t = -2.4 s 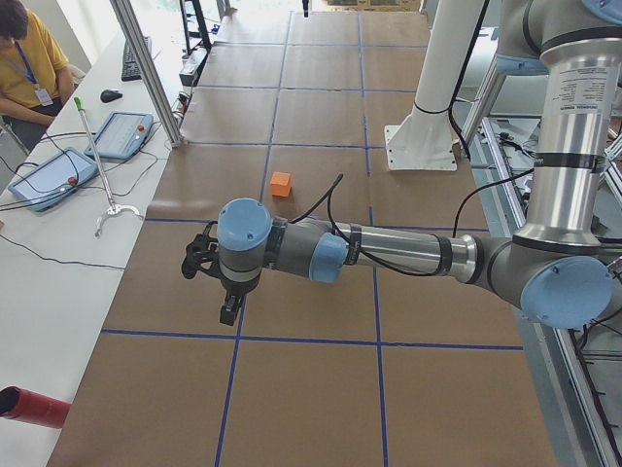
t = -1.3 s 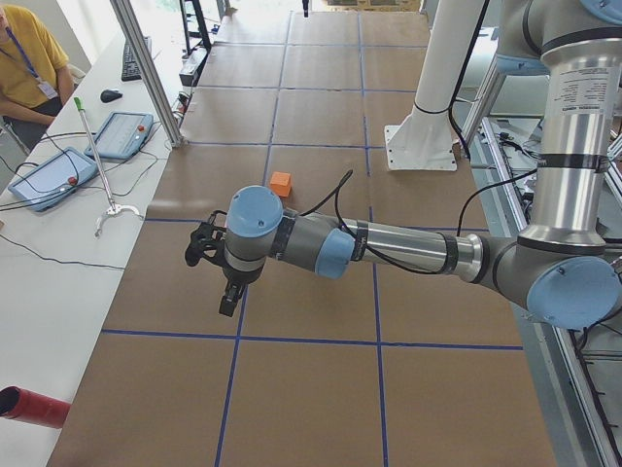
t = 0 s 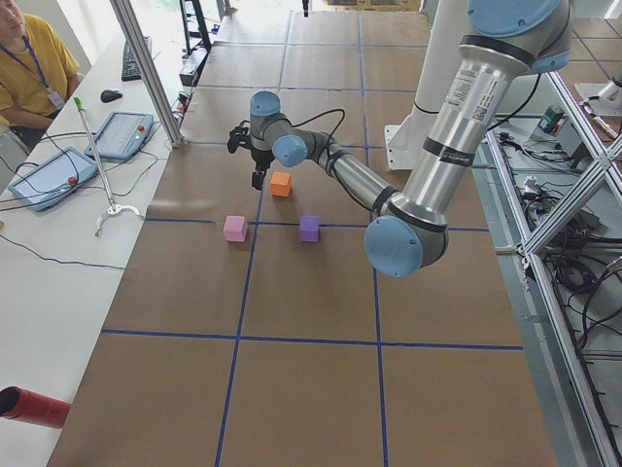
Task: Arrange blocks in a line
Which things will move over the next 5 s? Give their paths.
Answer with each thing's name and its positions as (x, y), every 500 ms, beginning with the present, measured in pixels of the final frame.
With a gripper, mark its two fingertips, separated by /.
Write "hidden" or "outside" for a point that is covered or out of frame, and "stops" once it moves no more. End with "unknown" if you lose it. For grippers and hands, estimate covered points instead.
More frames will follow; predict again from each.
orange block: (281, 184) (281, 184) (281, 184) (281, 184) (281, 184) (279, 181) (270, 176) (269, 199) (268, 222) (265, 228) (263, 230)
robot's left gripper: (258, 190)/(266, 170) (272, 182)/(279, 165) (274, 185)/(281, 169) (274, 190)/(281, 173) (278, 193)/(285, 177) (279, 189)/(283, 179) (268, 184)/(272, 173) (269, 217)/(273, 205) (267, 229)/(271, 218) (264, 236)/(268, 224) (264, 238)/(267, 226)

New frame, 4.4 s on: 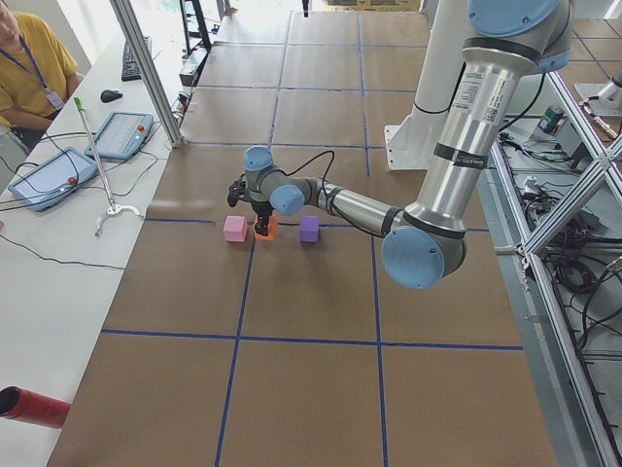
robot's left gripper: (265, 235)/(269, 223) (263, 237)/(267, 225) (265, 238)/(267, 226) (266, 237)/(269, 225) (268, 238)/(270, 225) (268, 240)/(271, 222) (268, 232)/(273, 211) (263, 221)/(269, 199) (250, 232)/(260, 210) (225, 288)/(243, 261) (225, 335)/(241, 301)

